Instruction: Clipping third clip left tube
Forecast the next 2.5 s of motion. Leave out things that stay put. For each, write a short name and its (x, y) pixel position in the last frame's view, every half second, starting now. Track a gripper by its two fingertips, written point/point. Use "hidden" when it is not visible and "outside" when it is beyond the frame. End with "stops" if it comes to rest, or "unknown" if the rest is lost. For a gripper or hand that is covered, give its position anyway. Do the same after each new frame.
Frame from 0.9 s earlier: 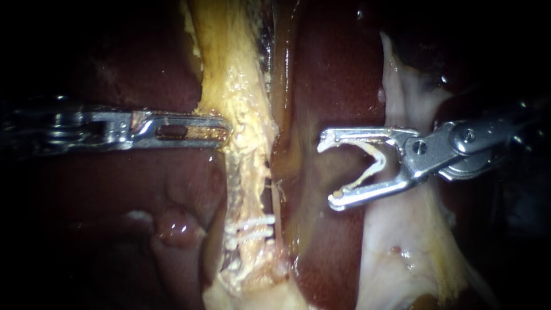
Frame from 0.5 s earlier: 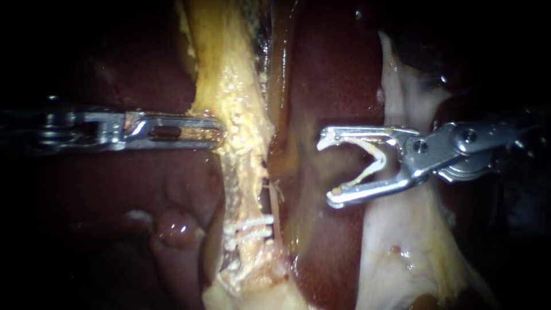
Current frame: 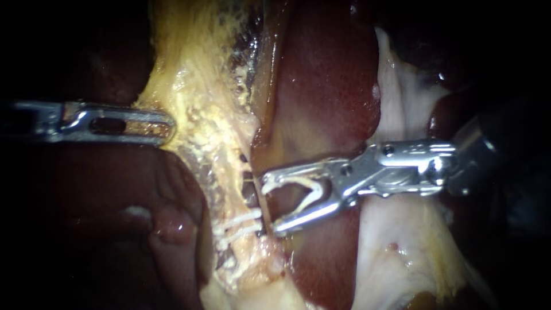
white surgical clip: (294, 195) (267, 194) (249, 204) (237, 211) (224, 200) (210, 184)
yellow gallbladder tissue with duct: (217, 119) (210, 119) (208, 119) (208, 119) (203, 116) (202, 115)
left gripper: (174, 131)/(171, 126) (166, 134)/(163, 129) (164, 135)/(162, 130) (163, 134)/(160, 129) (154, 127)/(153, 122) (152, 125)/(151, 120)
right gripper: (263, 178)/(275, 231) (240, 179)/(251, 224) (222, 192)/(232, 234) (212, 201)/(221, 241) (198, 191)/(205, 228) (181, 182)/(187, 204)

